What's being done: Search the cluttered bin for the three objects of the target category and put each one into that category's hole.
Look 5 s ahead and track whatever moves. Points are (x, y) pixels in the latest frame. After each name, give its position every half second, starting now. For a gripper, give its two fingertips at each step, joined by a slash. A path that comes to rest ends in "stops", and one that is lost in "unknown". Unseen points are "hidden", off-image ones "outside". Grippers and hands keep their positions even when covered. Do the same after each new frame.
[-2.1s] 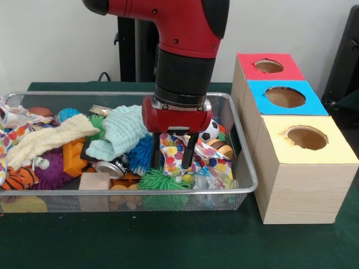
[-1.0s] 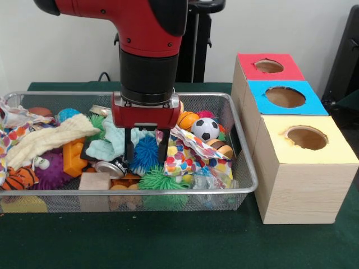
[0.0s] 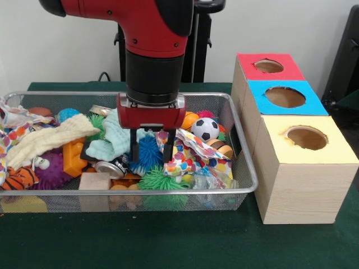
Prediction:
gripper: (161, 161)/(137, 162) (181, 162)/(158, 163) (205, 166)/(182, 169) (207, 175)/(184, 178) (206, 184)/(184, 187) (210, 188)/(187, 191) (211, 187)/(189, 190) (218, 186)/(196, 189) (226, 184)/(204, 187) stops

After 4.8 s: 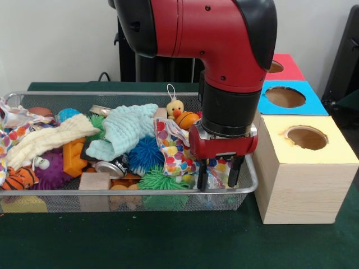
gripper: (227, 185)/(205, 189) (227, 186)/(205, 189) (226, 186)/(205, 189) (226, 186)/(205, 189) (226, 186)/(205, 190) (226, 187)/(205, 190) (226, 187)/(205, 190) (226, 187)/(205, 190) (214, 188)/(205, 189) (209, 188)/(209, 188) (212, 185)/(212, 185)

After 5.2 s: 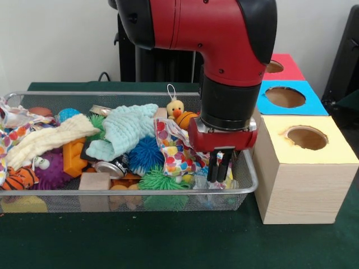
gripper: (215, 180)/(215, 180) (224, 169)/(224, 169) (225, 171)/(225, 171) (223, 177)/(223, 177) (230, 177)/(214, 179) (233, 177)/(212, 180) (231, 184)/(211, 187) (230, 197)/(209, 200) (230, 198)/(209, 201) (230, 198)/(209, 201) (215, 202)/(215, 202)

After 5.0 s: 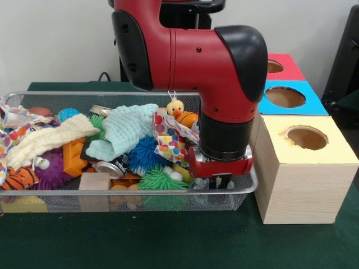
gripper: (215, 202)/(215, 202) (214, 196)/(214, 196) (220, 172)/(220, 172) (225, 155)/(225, 155) (224, 157)/(224, 157) (218, 167)/(218, 167) (217, 170)/(217, 170) (217, 172)/(217, 172) (215, 172)/(215, 172) (213, 175)/(213, 175) (223, 176)/(201, 178)

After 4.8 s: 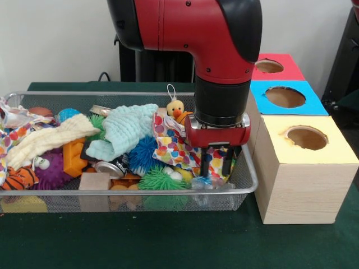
gripper: (220, 175)/(205, 177) (221, 181)/(199, 183) (221, 185)/(198, 187) (219, 189)/(198, 192) (212, 191)/(197, 193) (200, 194)/(200, 194) (202, 191)/(202, 191) (225, 167)/(225, 167) (230, 150)/(230, 150) (224, 153)/(224, 153) (223, 156)/(223, 156)

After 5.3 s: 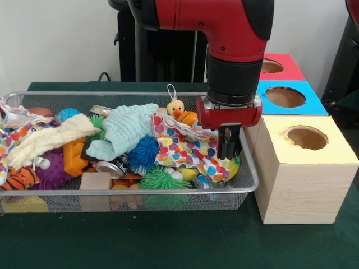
polka-dot wrapper: (191, 148) (191, 148) (191, 148) (191, 148) (191, 148) (191, 148) (191, 148) (191, 149) (192, 149) (186, 149) (177, 149)
gripper: (224, 158)/(224, 158) (224, 160)/(224, 160) (223, 160)/(223, 160) (223, 162)/(223, 162) (224, 162)/(224, 162) (226, 162)/(226, 162) (227, 163)/(227, 163) (231, 162)/(231, 162) (230, 165)/(230, 165) (219, 171)/(219, 171) (195, 174)/(195, 174)

